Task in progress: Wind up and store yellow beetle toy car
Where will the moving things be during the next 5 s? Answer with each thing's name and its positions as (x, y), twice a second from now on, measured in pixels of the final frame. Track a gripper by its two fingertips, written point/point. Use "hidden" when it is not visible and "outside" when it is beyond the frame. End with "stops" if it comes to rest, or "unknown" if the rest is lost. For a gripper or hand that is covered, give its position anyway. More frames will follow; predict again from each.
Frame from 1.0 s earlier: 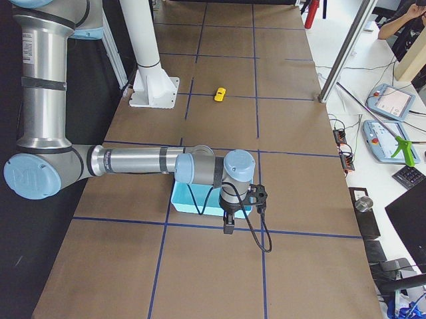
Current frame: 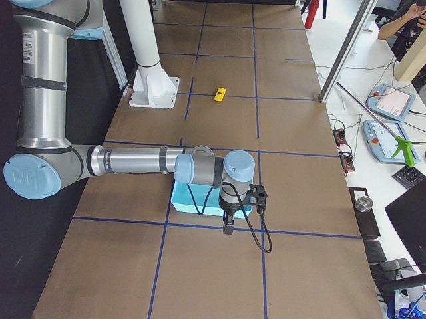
robot's left gripper: outside outside outside (244, 4)/(237, 9) (246, 22)/(235, 26) (235, 44)/(221, 45) (227, 66)/(213, 64) (226, 76)/(211, 74) (228, 86)/(213, 84) (225, 92)/(211, 89) (225, 95)/(211, 93)

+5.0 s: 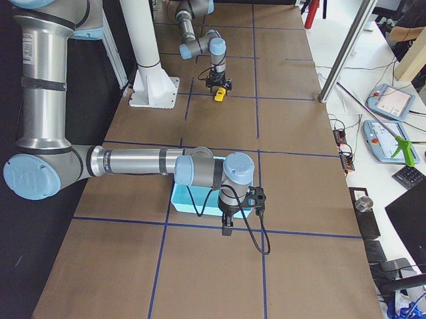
yellow beetle toy car: (220, 94) (220, 94) (222, 93) (224, 92) (228, 90) (232, 86) (231, 82) (230, 78) (229, 75) (229, 74) (229, 78)
robot's left gripper: (225, 95)/(211, 93) (226, 97)/(212, 95) (225, 98)/(213, 96) (225, 97)/(218, 95) (233, 92)/(225, 91) (235, 91)/(227, 91) (233, 90)/(225, 90) (231, 84)/(223, 83) (231, 77)/(224, 77) (232, 74)/(223, 74) (233, 70)/(220, 70)

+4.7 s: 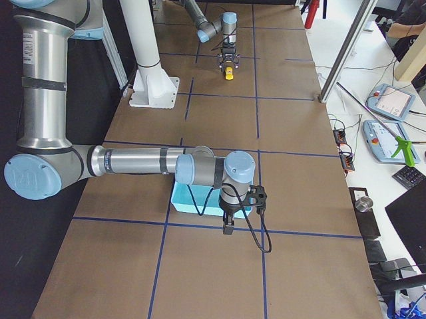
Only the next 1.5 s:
yellow beetle toy car: (229, 73) (229, 81) (230, 87) (230, 88)

